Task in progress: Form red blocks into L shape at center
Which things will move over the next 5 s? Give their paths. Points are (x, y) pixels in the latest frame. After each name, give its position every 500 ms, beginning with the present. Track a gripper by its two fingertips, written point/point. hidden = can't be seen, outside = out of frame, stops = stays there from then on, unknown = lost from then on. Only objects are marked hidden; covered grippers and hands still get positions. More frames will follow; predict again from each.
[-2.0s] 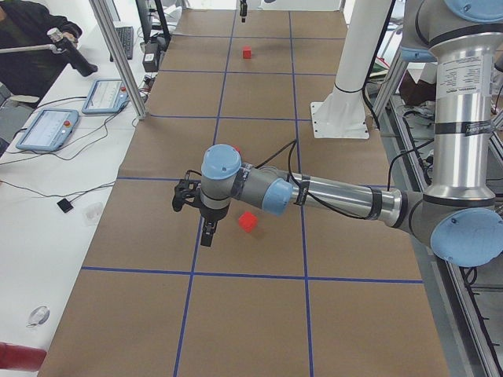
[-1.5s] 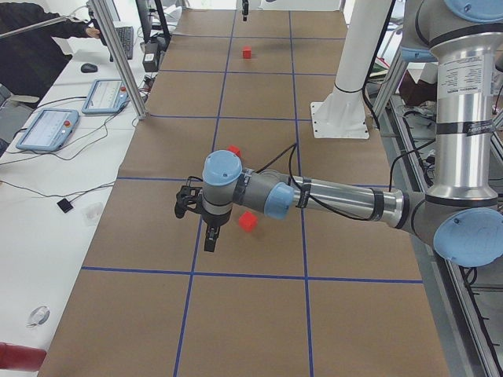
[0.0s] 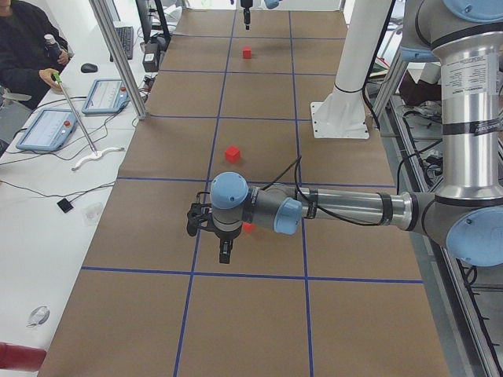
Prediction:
red cube: (247, 53) (247, 53) (247, 53) (247, 53) (247, 53) (247, 53) (245, 51) (245, 55) (247, 78) (250, 97) (255, 105)
robot's right gripper: (247, 31)/(246, 25) (249, 39)/(247, 33) (247, 47)/(245, 40) (245, 51)/(244, 44) (247, 53)/(245, 46) (248, 56)/(247, 49) (247, 56)/(246, 51) (239, 55)/(239, 51) (243, 82)/(244, 78) (254, 105)/(255, 101) (260, 115)/(260, 110)

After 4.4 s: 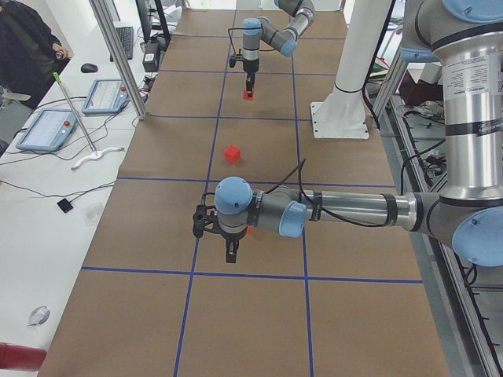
red cube: (248, 94) (253, 103) (258, 111) (260, 115) stops
robot's left gripper: (232, 256)/(235, 229) (232, 255)/(235, 228) (232, 254)/(236, 227) (233, 252)/(236, 225) (233, 252)/(236, 225) (233, 252)/(236, 225) (233, 252)/(236, 225) (231, 246)/(232, 219) (235, 201)/(230, 180) (242, 159)/(232, 144) (242, 149)/(229, 137)
robot's right gripper: (251, 100)/(252, 95) (259, 114)/(259, 109) (261, 117)/(262, 111) (262, 118)/(262, 112) (262, 119)/(263, 113) (262, 119)/(263, 113) (262, 120)/(263, 114) (262, 119)/(263, 109) (256, 95)/(258, 87) (250, 80)/(251, 71) (249, 78)/(251, 69)

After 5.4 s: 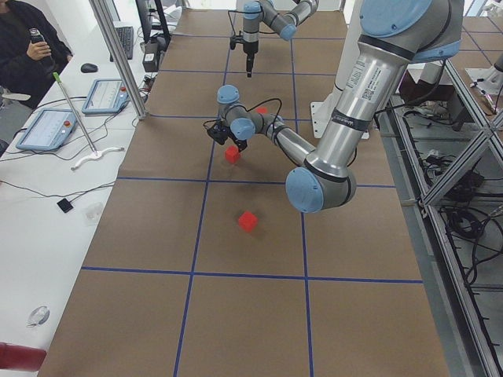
red cube: (233, 154) (231, 146) (229, 138) (227, 130) (234, 121) (241, 111) (245, 108) (246, 111) (248, 114) stops
robot's left gripper: (240, 151)/(227, 141) (241, 157)/(227, 147) (237, 156)/(228, 149) (232, 133)/(225, 126) (241, 118)/(237, 111) (245, 110)/(244, 103) (248, 112)/(247, 106) (249, 115)/(249, 108) stops

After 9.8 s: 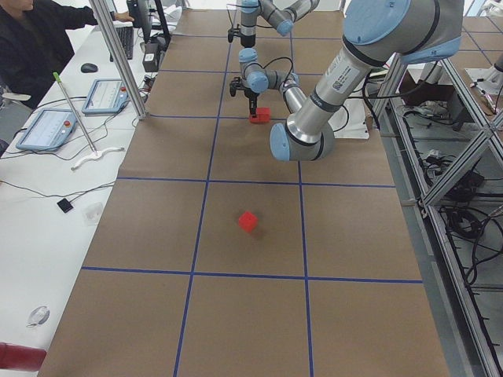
robot's left gripper: (255, 117)/(255, 111) (257, 118)/(258, 111) (256, 117)/(256, 106) (250, 123)/(251, 110) (248, 156)/(252, 141) (241, 196)/(251, 181) (243, 212)/(256, 197) (244, 221)/(257, 206) (242, 223)/(255, 208) (240, 225)/(253, 209) (239, 224)/(251, 211)

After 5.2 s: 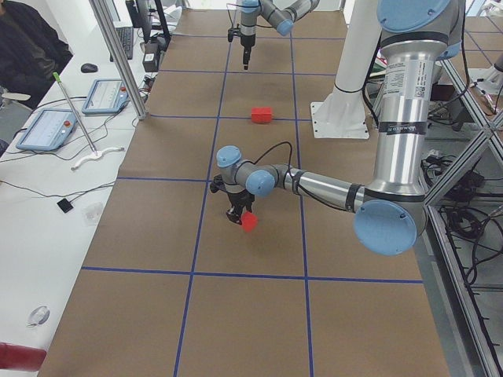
red cube: (248, 221) (243, 200) (238, 178) (246, 150) (253, 127) (250, 124) (247, 120) (248, 120) (252, 123) (255, 123) (257, 123)
robot's left gripper: (240, 224)/(250, 211) (232, 213)/(239, 204) (231, 184)/(234, 174) (243, 152)/(239, 143) (255, 131)/(247, 126) (252, 126)/(242, 124) (250, 123)/(240, 123) (254, 122)/(243, 123) (258, 124)/(248, 125) (262, 123)/(252, 125) (263, 123)/(253, 124)

